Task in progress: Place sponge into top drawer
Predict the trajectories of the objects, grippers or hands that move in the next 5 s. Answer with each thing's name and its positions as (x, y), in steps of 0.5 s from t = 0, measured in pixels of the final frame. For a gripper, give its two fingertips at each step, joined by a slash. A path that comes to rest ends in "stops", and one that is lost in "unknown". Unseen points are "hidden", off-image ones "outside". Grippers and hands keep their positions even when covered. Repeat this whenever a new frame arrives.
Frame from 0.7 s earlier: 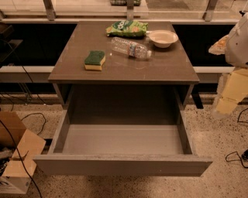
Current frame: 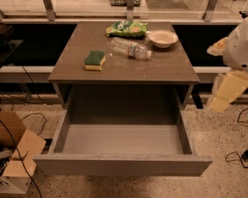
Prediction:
robot gripper: (211, 114)/(207, 108) (182, 102)/(178, 97) (152, 90)/(149, 85) (121, 77)/(119, 72) (109, 72)/(108, 66) (104, 74)/(103, 68) (101, 75)/(100, 67) (98, 75)/(97, 64) (95, 75)/(93, 61) (92, 75)/(89, 61) (92, 70)/(88, 59)

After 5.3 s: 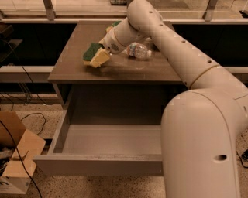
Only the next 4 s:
green and yellow sponge: (94, 55) (98, 53) (107, 60) (115, 74) (120, 95) (125, 117) (129, 130) (132, 132) (134, 135)
robot gripper: (93, 66)/(88, 58) (97, 66)/(93, 56) (105, 74)/(101, 64) (112, 88)/(109, 77) (116, 110)/(114, 97) (120, 131)/(118, 117) (123, 143)/(122, 129) (126, 143)/(125, 131) (127, 145)/(127, 134)

